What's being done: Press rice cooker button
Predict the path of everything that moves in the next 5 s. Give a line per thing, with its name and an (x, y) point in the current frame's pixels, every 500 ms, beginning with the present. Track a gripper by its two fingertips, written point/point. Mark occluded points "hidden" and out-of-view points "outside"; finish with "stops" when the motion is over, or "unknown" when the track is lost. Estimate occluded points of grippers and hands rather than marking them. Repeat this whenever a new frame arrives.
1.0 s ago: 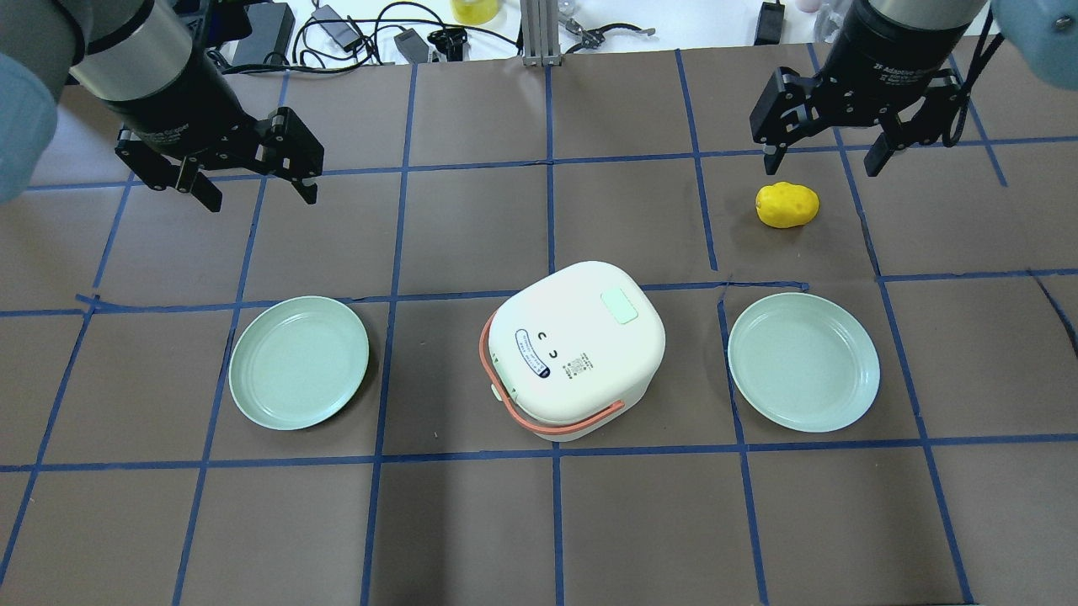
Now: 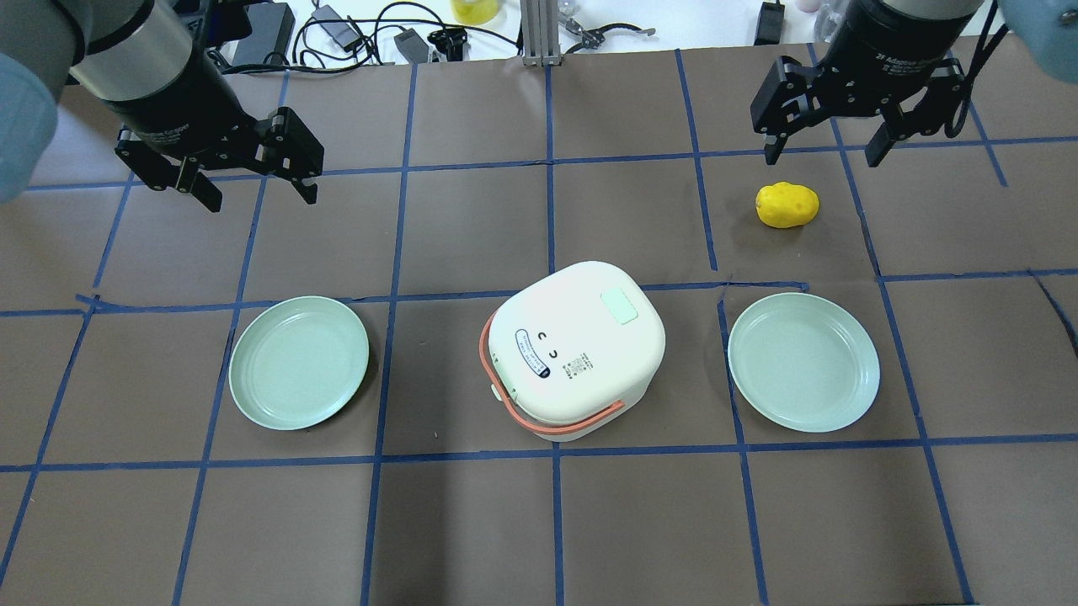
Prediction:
robot's right gripper: (774, 153)/(868, 155) (777, 141)/(873, 143) (776, 146)/(871, 148) (773, 150)/(864, 151) (782, 161)/(808, 162) (751, 186)/(751, 186) (685, 228)/(685, 228) (643, 264)/(643, 264) (633, 282)/(633, 282) (626, 291)/(626, 291) (625, 294)/(625, 294)

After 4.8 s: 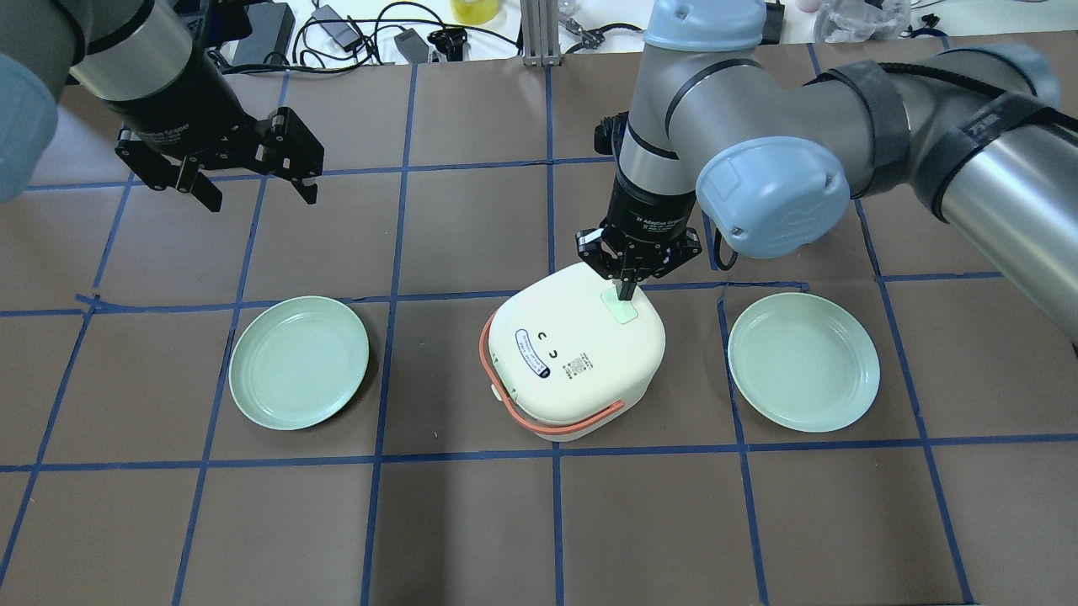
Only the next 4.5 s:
robot's right gripper: (625, 293)/(625, 293) (625, 295)/(625, 295) (625, 297)/(625, 297) (626, 300)/(627, 300) (618, 249)/(630, 250) (626, 169)/(695, 175) (701, 150)/(789, 156) (735, 161)/(828, 167) stops

